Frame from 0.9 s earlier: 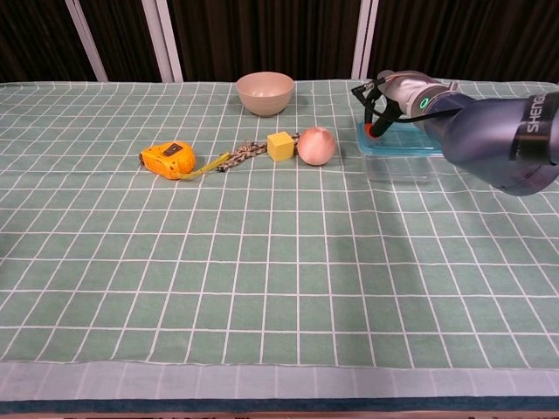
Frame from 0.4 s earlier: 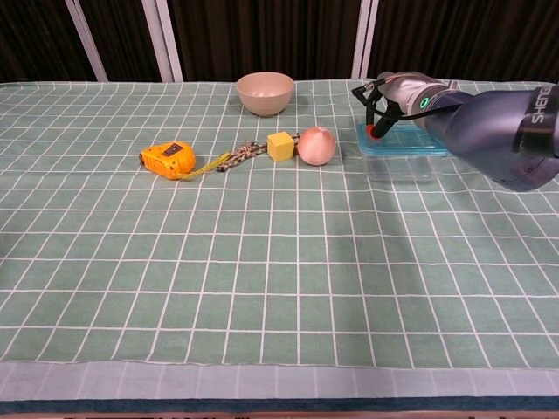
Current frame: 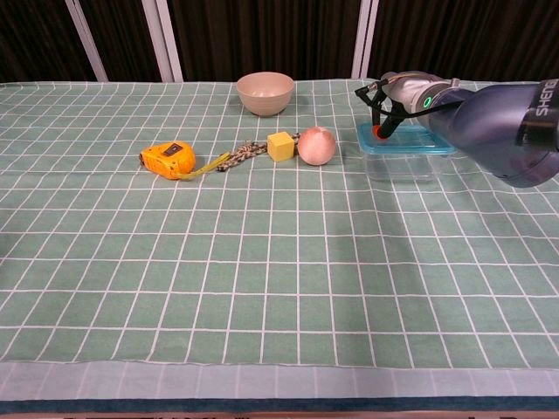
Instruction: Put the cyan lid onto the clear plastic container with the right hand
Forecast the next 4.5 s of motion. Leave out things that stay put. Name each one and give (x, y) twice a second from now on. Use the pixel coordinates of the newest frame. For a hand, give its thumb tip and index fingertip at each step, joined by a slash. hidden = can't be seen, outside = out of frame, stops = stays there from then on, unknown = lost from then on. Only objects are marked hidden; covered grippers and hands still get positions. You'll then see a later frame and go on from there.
robot hand: (375, 128)/(376, 131) (379, 130)/(381, 133) (378, 131)/(379, 134) (379, 132)/(380, 135) (379, 134)/(380, 136) (377, 131)/(380, 132) (372, 118)/(386, 109) (396, 98)/(425, 79) (476, 99)/(522, 73) outside

